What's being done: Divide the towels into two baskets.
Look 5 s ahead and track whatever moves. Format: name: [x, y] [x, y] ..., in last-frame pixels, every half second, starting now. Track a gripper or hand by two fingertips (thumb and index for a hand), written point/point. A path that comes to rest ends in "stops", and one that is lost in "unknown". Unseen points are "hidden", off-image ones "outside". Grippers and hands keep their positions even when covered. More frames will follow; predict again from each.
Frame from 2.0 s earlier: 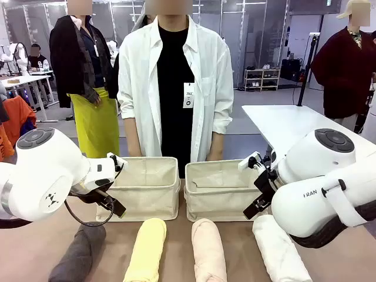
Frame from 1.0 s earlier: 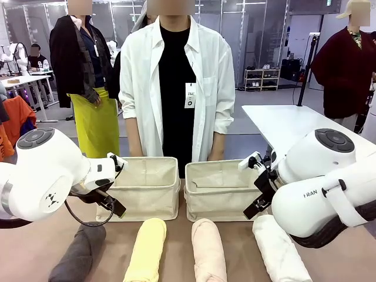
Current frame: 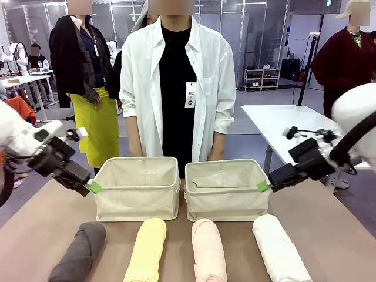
hand on the left: [143, 166]/[138, 174] [143, 166]/[138, 174] [143, 166]/[138, 174] [147, 166]/[143, 174] [156, 165]/[152, 173] [163, 164]/[158, 173] [165, 164]/[160, 173] [162, 164]/[157, 172] [152, 164]/[147, 172] [146, 165]/[141, 173] [144, 166]/[140, 174]
hand on the right: [209, 167]/[213, 176] [207, 167]/[211, 176] [207, 167]/[211, 176] [209, 164]/[213, 172] [220, 149]/[223, 158] [227, 144]/[231, 156] [226, 151]/[234, 166] [223, 152]/[231, 168] [219, 151]/[229, 167] [213, 150]/[223, 166] [213, 150]/[223, 166]
robot's left gripper: [100, 193]/[90, 194] [55, 180]/[59, 194] outside outside stops
robot's right gripper: [272, 189]/[258, 189] [297, 198]/[295, 181] [352, 212]/[350, 192] outside/[374, 199] [375, 222]/[373, 199] [375, 222]/[373, 199] [375, 222]/[373, 199] [370, 217]/[367, 196] [325, 203]/[311, 189] [301, 219]/[281, 213] [291, 235]/[267, 232]

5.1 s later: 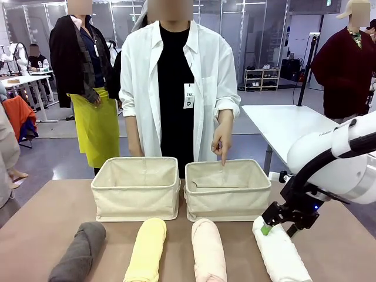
rolled white towel: [281, 251] [282, 252] [282, 251] [288, 235] [286, 198] [270, 196] [264, 186] [246, 171] [233, 169] [227, 176] [220, 183]
hand on the right: [213, 150]/[223, 166] [213, 150]/[224, 166] [213, 150]/[224, 166] [213, 149]/[224, 165] [214, 148]/[225, 164] [214, 147]/[225, 164] [215, 147]/[226, 163] [214, 153]/[224, 166] [213, 159]/[220, 170] [212, 163]/[218, 173] [211, 167]/[215, 175]
robot's right gripper: [289, 236]/[265, 233] [281, 244]/[259, 243] [275, 245]/[266, 245] [282, 226]/[273, 228] [268, 185]/[265, 193] [251, 191]/[254, 201] [252, 188]/[255, 198] [229, 163]/[232, 171] [219, 167]/[222, 174] [211, 169]/[213, 176] [210, 167]/[216, 182]

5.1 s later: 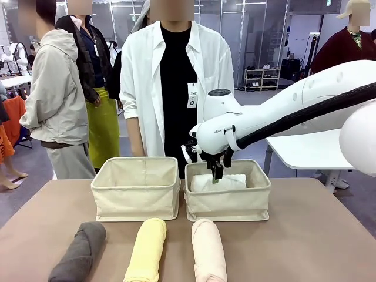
hand on the left: [146, 166]/[142, 175] [146, 166]/[141, 175] [145, 166]/[140, 175] [143, 166]/[138, 175] [142, 166]/[137, 175] [143, 166]/[139, 175] [146, 166]/[141, 174] [149, 165]/[145, 173] [156, 158]/[151, 166] [152, 147]/[145, 157] [150, 151]/[142, 164]
hand on the right: [210, 167]/[214, 176] [209, 167]/[214, 176] [208, 167]/[212, 176] [207, 167]/[211, 176] [206, 167]/[210, 176] [207, 167]/[211, 176] [209, 167]/[213, 176] [211, 167]/[215, 176] [218, 168]/[222, 176] [226, 168]/[230, 176] [227, 167]/[232, 175]
robot's right gripper: [210, 168]/[215, 181] [210, 164]/[215, 180] [210, 166]/[215, 181] [209, 165]/[215, 180] [218, 150]/[220, 165] [254, 169]/[251, 174] [306, 188]/[308, 181] [364, 210]/[371, 195] [370, 211]/outside stops

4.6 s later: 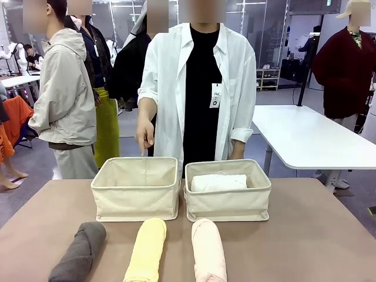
rolled dark gray towel: [79, 255] [79, 255] [79, 255] [79, 255] [79, 255] [79, 255] [79, 255] [79, 256] [79, 256] [68, 249] [48, 238]
hand on the left: [151, 144]/[143, 156] [150, 152]/[142, 166] [147, 149]/[140, 163] [144, 149]/[137, 164] [142, 149]/[136, 166] stops
hand on the right: [228, 167]/[232, 176] [227, 166]/[231, 175] [224, 167]/[227, 176] [215, 167]/[219, 176] [210, 167]/[214, 176] stops
robot's left gripper: outside outside [11, 198]/[3, 211] [49, 203]/[32, 210] [69, 210]/[47, 215] [81, 222]/[57, 227] [94, 233]/[68, 238] [99, 239]/[72, 242] [97, 246]/[78, 248] [92, 246]/[86, 247] [89, 233]/[80, 233]

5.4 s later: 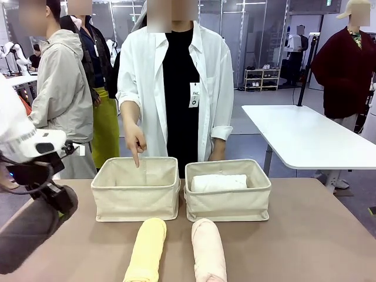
rolled dark gray towel: [32, 229] [27, 218] [28, 217] [63, 196] [98, 174] [127, 158] [130, 161] [133, 163] [139, 174] [147, 186] [147, 186]
hand on the left: [143, 149]/[137, 167] [143, 150]/[137, 168] [142, 150]/[136, 169] [142, 152]/[137, 168] [143, 154]/[138, 168] [143, 156]/[138, 168] [144, 160]/[139, 171] [145, 164]/[140, 173] stops
robot's left gripper: [66, 219]/[60, 216] [61, 219]/[63, 210] [62, 221]/[65, 212] [86, 187]/[91, 177] [135, 165]/[139, 157] [148, 167]/[150, 160] [149, 167]/[151, 161] [149, 174]/[156, 159] stops

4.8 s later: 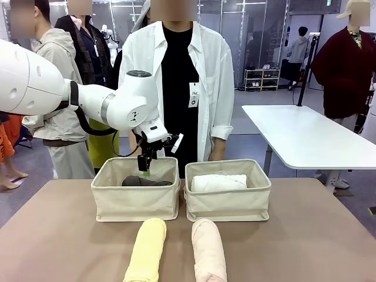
hand on the left: [144, 166]/[139, 174] [143, 166]/[138, 174] [142, 166]/[137, 174] [142, 165]/[137, 174] [141, 165]/[136, 173] [142, 165]/[137, 173] [142, 165]/[137, 173] [143, 153]/[140, 161] [145, 133]/[143, 142] [145, 141]/[139, 155] [144, 143]/[135, 160]
hand on the right: [209, 167]/[213, 175] [207, 167]/[211, 175] [206, 167]/[210, 175] [205, 167]/[209, 175] [205, 167]/[209, 175] [206, 167]/[210, 175] [206, 167]/[211, 176] [211, 167]/[215, 176] [218, 167]/[222, 176] [223, 166]/[227, 175] [225, 166]/[229, 174]
robot's left gripper: [148, 173]/[155, 158] [147, 173]/[155, 158] [141, 167]/[147, 153] [110, 157]/[113, 151] [36, 181]/[45, 185] outside/[3, 207] outside outside outside outside outside/[4, 210]

